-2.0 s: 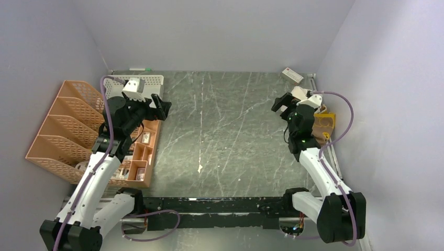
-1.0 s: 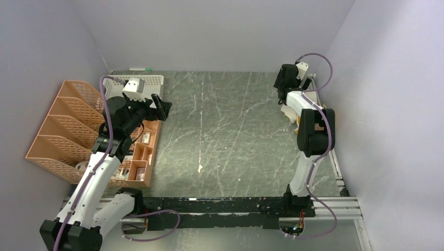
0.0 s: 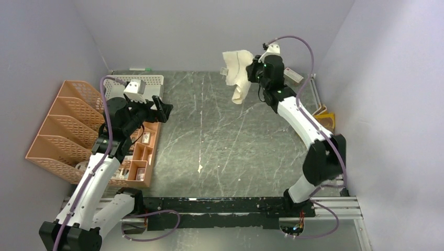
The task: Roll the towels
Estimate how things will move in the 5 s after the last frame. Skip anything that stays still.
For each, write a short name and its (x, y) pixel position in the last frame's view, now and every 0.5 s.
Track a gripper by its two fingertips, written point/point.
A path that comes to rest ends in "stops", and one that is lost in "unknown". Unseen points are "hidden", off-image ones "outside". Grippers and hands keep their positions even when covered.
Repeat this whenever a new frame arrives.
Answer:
white towel: (239, 73) (242, 89) (240, 104) (239, 116) (227, 116) (199, 116) (235, 114) (238, 116) (238, 116) (237, 115) (223, 109)
robot's left gripper: (153, 103)/(171, 105) (155, 104)/(173, 106) (154, 104)/(172, 106) (155, 104)/(173, 106) (153, 104)/(172, 106) (141, 102)/(162, 102) (160, 108)/(177, 110) (163, 109)/(179, 111) (164, 110)/(181, 112) (166, 112)/(182, 113) (154, 108)/(172, 108)
robot's right gripper: (249, 68)/(251, 68) (248, 109)/(267, 110) (216, 135)/(229, 125) (224, 129)/(229, 126) (219, 125)/(220, 124) (217, 87)/(218, 86) (261, 115)/(263, 115) (259, 108)/(274, 109) (241, 99)/(253, 95) (246, 102)/(247, 102) (187, 80)/(188, 79)

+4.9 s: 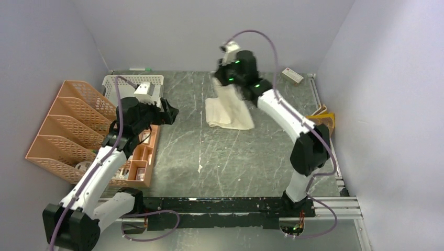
white towel: (229, 107) (199, 116) (233, 135) (256, 142) (258, 140) (257, 140) (247, 138) (238, 137) (233, 137) stops
robot's left gripper: (160, 109)/(177, 110) (118, 101)/(137, 96) (150, 112)/(163, 110) (207, 145)/(222, 153) (238, 139)/(254, 147) (237, 146)/(237, 146) (213, 113)/(213, 113) (178, 156)/(196, 152) (184, 137)/(200, 139) (201, 137)/(215, 145) (204, 135)/(212, 147)
robot's right gripper: (214, 75)/(214, 75) (183, 81)/(184, 80) (270, 85)/(271, 85) (272, 99)/(273, 99) (275, 99)/(276, 99) stops

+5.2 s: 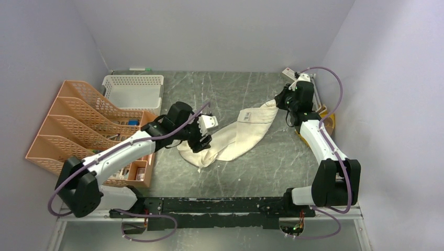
robot's left gripper: (205, 133)/(210, 146) (206, 141)/(207, 148) (207, 145)/(208, 150) (209, 148)/(209, 152) (210, 148)/(211, 158) (206, 150)/(206, 150) (200, 131)/(202, 135) (206, 143)/(214, 159) (198, 141)/(209, 152) (196, 145)/(210, 155) (194, 142)/(206, 149)

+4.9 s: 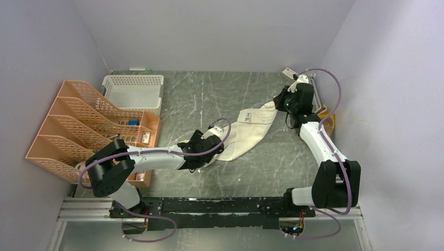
white towel: (232, 137) (232, 137) (227, 135) (207, 130) (191, 132) (199, 127) (214, 106) (217, 100) (204, 104) (215, 117) (223, 150)
robot's left gripper: (194, 143)/(206, 150) (197, 143)/(204, 147) (191, 135)/(191, 135) (146, 102)/(146, 102) (106, 108)/(106, 108) (122, 101)/(122, 101) (134, 94)/(134, 94) (123, 84)/(123, 84) (128, 71)/(128, 71) (132, 105)/(132, 105) (141, 126)/(141, 126)
robot's right gripper: (275, 99)/(276, 99) (275, 99)/(276, 99) (275, 99)/(276, 99) (279, 91)/(280, 91) (273, 92)/(274, 91) (275, 82)/(276, 82) (291, 86)/(292, 86) (304, 71)/(304, 71) (276, 68)/(276, 68) (289, 101)/(290, 101) (284, 110)/(285, 110)

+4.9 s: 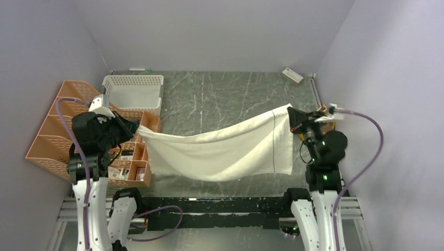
white towel: (223, 150) (223, 153) (223, 133) (223, 125) (223, 125) (225, 124) (227, 123) stops
robot's left gripper: (137, 124)/(137, 124) (166, 131)/(166, 131) (165, 98)/(165, 98) (159, 82)/(174, 78) (181, 104)/(198, 102) (182, 127)/(198, 125) (181, 126)/(198, 123) (180, 120)/(196, 117) (174, 104)/(190, 102) (171, 103)/(184, 103) (168, 93)/(178, 92)
robot's right gripper: (290, 107)/(290, 107) (276, 111)/(277, 111) (280, 98)/(281, 98) (278, 79)/(287, 86) (258, 107)/(269, 114) (262, 109)/(272, 116) (262, 102)/(274, 108) (268, 121)/(280, 130) (280, 125)/(289, 137) (282, 104)/(294, 114) (278, 107)/(289, 116)

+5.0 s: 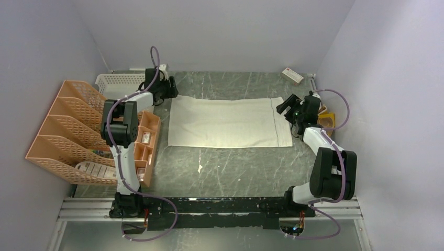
robot's left gripper: (168, 93)/(178, 93) (169, 96)/(177, 95) (172, 95)/(179, 95) (175, 95)/(175, 95) (175, 96)/(175, 96) (176, 96)/(176, 96) (177, 96)/(177, 96) (177, 95)/(177, 95) (176, 94)/(176, 94) (176, 94)/(176, 94) (173, 90)/(173, 90)
robot's right gripper: (278, 107)/(289, 116) (276, 107)/(288, 115) (276, 106)/(288, 115) (277, 104)/(289, 113) (280, 99)/(292, 106) (280, 94)/(289, 99) (278, 97)/(285, 99) (278, 97)/(282, 98) (277, 97)/(284, 99) (278, 97)/(282, 98) (280, 99)/(280, 99)

